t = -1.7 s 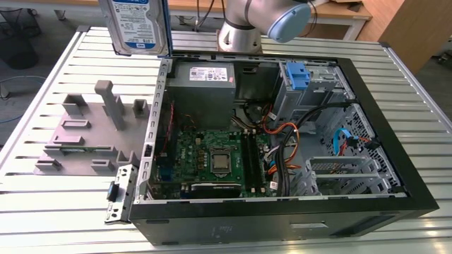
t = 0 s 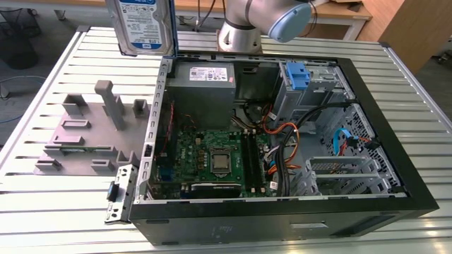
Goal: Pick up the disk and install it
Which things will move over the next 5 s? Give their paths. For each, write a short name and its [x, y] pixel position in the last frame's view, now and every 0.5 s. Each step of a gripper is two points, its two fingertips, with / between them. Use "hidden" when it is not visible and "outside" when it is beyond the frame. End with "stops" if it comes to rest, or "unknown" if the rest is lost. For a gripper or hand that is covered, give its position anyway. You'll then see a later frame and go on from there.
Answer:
hard disk in blue caddy: [143, 20] [146, 20] [150, 21] [154, 22] [164, 22] [174, 23] [185, 23] [194, 24] [204, 24] [214, 25] [223, 25]
gripper: outside/[123, 5] outside/[123, 6] outside/[126, 7] outside/[134, 8] outside/[144, 8] outside/[156, 8] outside/[169, 7] outside/[181, 7] outside/[192, 7] outside/[203, 6] outside/[213, 6]

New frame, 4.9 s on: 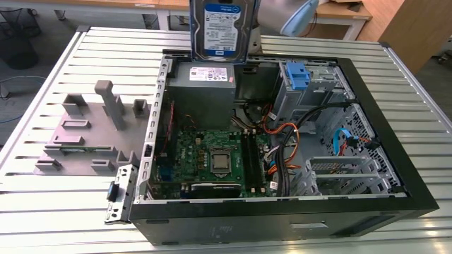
hard disk in blue caddy: [222, 25] [229, 26] [236, 26] [243, 26] [250, 27] [255, 27] [258, 27] [260, 27] stops
gripper: outside/[211, 6] outside/[221, 6] outside/[228, 6] outside/[236, 5] outside/[243, 5] outside/[250, 5] outside/[256, 5] stops

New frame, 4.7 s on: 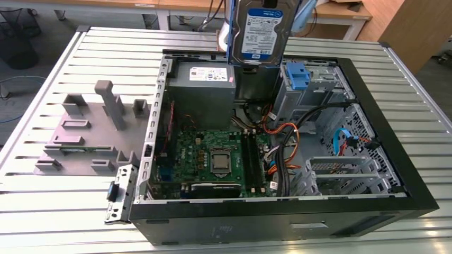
hard disk in blue caddy: [261, 29] [262, 30] [262, 31] [262, 32] [263, 34] [264, 35] [264, 37] [265, 39] [266, 41] [267, 43] [267, 45]
gripper: outside/[258, 6] outside/[258, 8] [256, 0]/[258, 9] [257, 1]/[259, 10] [257, 3]/[259, 11] [258, 5]/[260, 13] [258, 6]/[260, 15] [259, 8]/[261, 17] [260, 10]/[262, 19] [260, 12]/[263, 21] [261, 14]/[263, 24]

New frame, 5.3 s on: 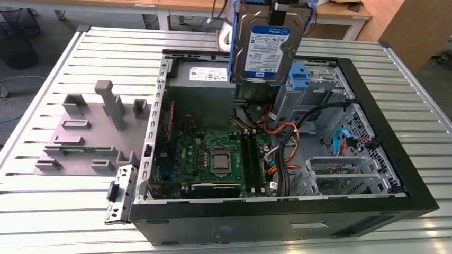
gripper: [261, 15]/[264, 25] [262, 17]/[264, 27] [263, 19]/[265, 29] [263, 21]/[266, 31] [264, 22]/[266, 32] [264, 23]/[266, 33] stops

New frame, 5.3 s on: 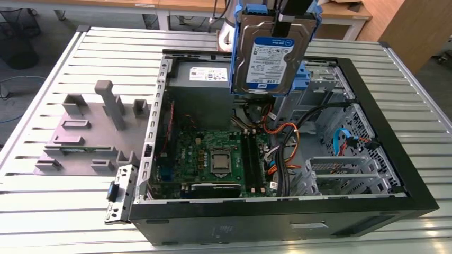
hard disk in blue caddy: [271, 56] [272, 58] [273, 61] [273, 63] [274, 64] [274, 64] [274, 65] [274, 65] [275, 66] [275, 68] [276, 70]
gripper: [265, 26]/[268, 37] [266, 29]/[269, 40] [267, 32]/[270, 43] [268, 35]/[271, 46] [268, 36]/[271, 47] [268, 36]/[271, 48] [268, 37]/[271, 48] [269, 37]/[271, 49] [269, 38]/[272, 49] [270, 39]/[272, 51] [270, 42]/[273, 54]

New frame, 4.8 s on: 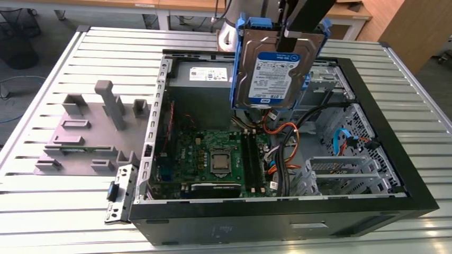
hard disk in blue caddy: [275, 69] [276, 72] [277, 75] [278, 78] [280, 82] [282, 87] [284, 93] [285, 99] [287, 105] [288, 108] [289, 109]
gripper: [270, 41]/[273, 53] [271, 44]/[274, 56] [272, 47]/[275, 59] [273, 50]/[276, 63] [274, 54]/[278, 68] [276, 59]/[279, 73] [278, 65]/[282, 80] [280, 72]/[284, 87] [283, 79]/[287, 95] [284, 84]/[288, 100] [285, 85]/[289, 102]

